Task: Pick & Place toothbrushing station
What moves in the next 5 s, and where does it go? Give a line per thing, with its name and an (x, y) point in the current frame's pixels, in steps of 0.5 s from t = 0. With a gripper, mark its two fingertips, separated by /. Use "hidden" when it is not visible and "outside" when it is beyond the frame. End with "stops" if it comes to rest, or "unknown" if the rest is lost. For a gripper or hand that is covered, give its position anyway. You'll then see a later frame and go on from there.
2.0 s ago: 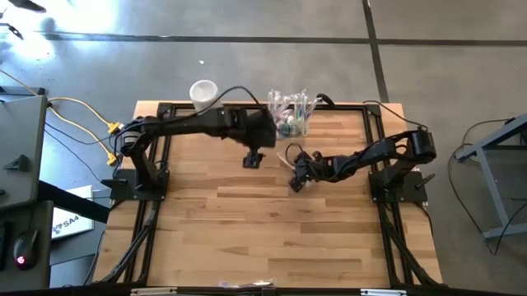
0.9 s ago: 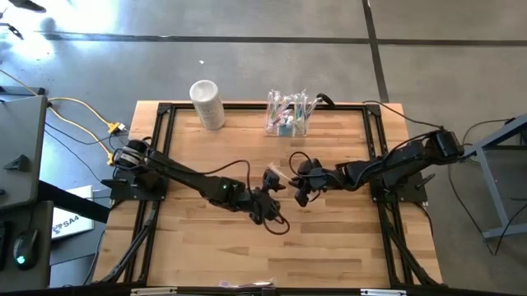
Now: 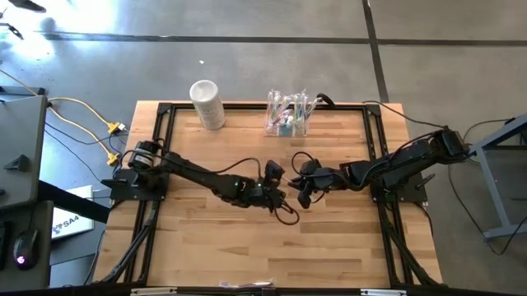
pink wrapped toothbrush: (282, 178) (282, 178) (280, 179) (279, 182) (271, 187) (267, 191) (269, 193) (271, 193) (273, 192) (293, 181) (311, 154)
robot's left gripper: (285, 170)/(281, 181) (283, 176)/(283, 177) (275, 174)/(275, 174) (264, 181)/(264, 181) (269, 193)/(269, 194) (267, 195)/(266, 196) (274, 197)/(273, 198) (275, 196)/(275, 196) (275, 192)/(275, 195) (276, 191)/(273, 204) (272, 189)/(270, 204)
robot's right gripper: (289, 184)/(290, 183) (289, 184)/(290, 183) (294, 183)/(296, 176) (304, 192)/(305, 186) (291, 214)/(291, 207) (279, 198)/(280, 185) (277, 198)/(278, 181) (277, 194)/(277, 191) (276, 193)/(276, 192) (285, 186)/(286, 185) (314, 148)/(315, 148)

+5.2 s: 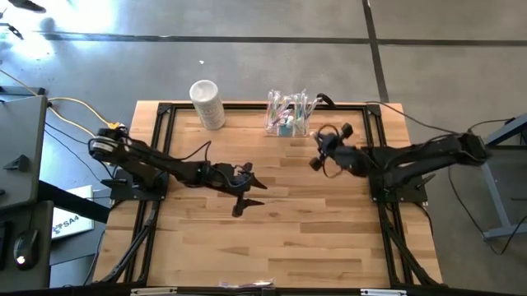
pink wrapped toothbrush: (314, 140) (307, 122) (301, 119) (299, 117) stops
pale wrapped toothbrush: (246, 284) (246, 284) (246, 284) (246, 284) (246, 284) (246, 284) (246, 284) (246, 284) (246, 284) (245, 280) (253, 270)
robot's left gripper: (268, 190)/(265, 205) (257, 189)/(255, 201) (247, 195)/(245, 206) (245, 198)/(243, 209) (246, 197)/(243, 208) (240, 209)/(236, 220) (232, 244)/(227, 257) (229, 276)/(225, 290) (226, 277)/(223, 290) (228, 278)/(227, 281) (228, 261)/(228, 262)
robot's right gripper: (313, 137)/(314, 136) (304, 119)/(304, 118) (300, 121)/(301, 121) (299, 125)/(301, 123) (301, 120)/(308, 115) (306, 126)/(311, 119) (302, 151)/(304, 142) (302, 171)/(303, 162) (304, 188)/(304, 179) (302, 191)/(302, 182) (299, 208)/(298, 199)

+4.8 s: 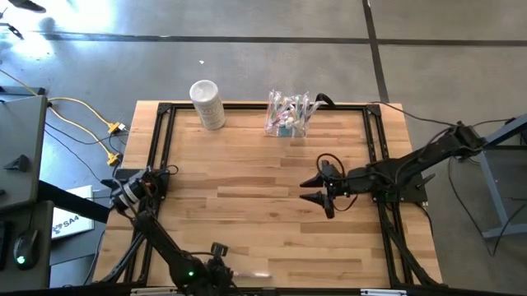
pale wrapped toothbrush: (245, 275) (266, 264) (278, 225) (280, 216) (278, 212) (278, 210) (270, 208) (265, 208) (276, 216) stops
robot's left gripper: (226, 271)/(226, 272) (247, 248)/(247, 249) (263, 211)/(263, 211) (267, 194)/(267, 194) (269, 192)/(269, 192) (273, 194)/(269, 195) (272, 195)/(266, 198) (261, 194)/(257, 205) (286, 214)/(280, 225) (290, 215)/(285, 227) (290, 215)/(285, 226)
robot's right gripper: (300, 196)/(300, 186) (294, 228)/(290, 220) (285, 229)/(282, 221) (279, 211)/(279, 202) (283, 210)/(283, 204) (283, 207)/(283, 206) (284, 206)/(284, 204) (285, 220)/(285, 218) stops

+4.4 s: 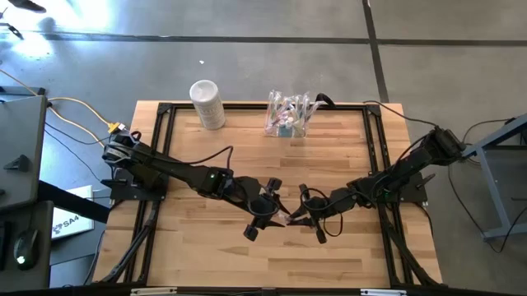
pale wrapped toothbrush: (278, 216) (277, 215) (276, 214) (274, 202) (266, 143) (268, 120) (273, 112) (276, 113) stops
robot's left gripper: (290, 215)/(285, 227) (290, 215)/(285, 226) (289, 218)/(288, 220) (286, 219)/(286, 219) (270, 160)/(270, 161) (266, 111)/(266, 111) (270, 111)/(270, 112) (271, 116)/(271, 117) (271, 109)/(275, 118) (264, 101)/(269, 112) (233, 104)/(239, 114)
robot's right gripper: (287, 223)/(286, 221) (287, 224)/(286, 221) (287, 224)/(287, 222) (289, 226)/(286, 216) (299, 205)/(299, 194) (299, 206)/(299, 196) (299, 206)/(299, 196) (299, 206)/(299, 196) (300, 206)/(300, 196) (302, 204)/(302, 194) (328, 171)/(329, 167)

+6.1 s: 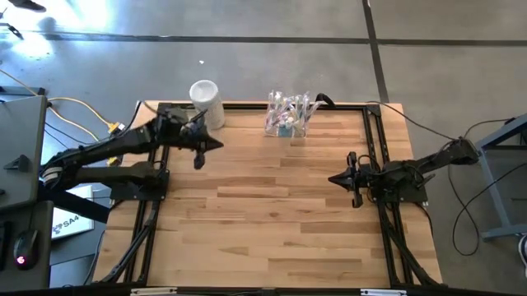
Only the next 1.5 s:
robot's left gripper: (224, 143)/(224, 143) (219, 158)/(219, 158) (216, 160)/(216, 160) (212, 159)/(212, 159)

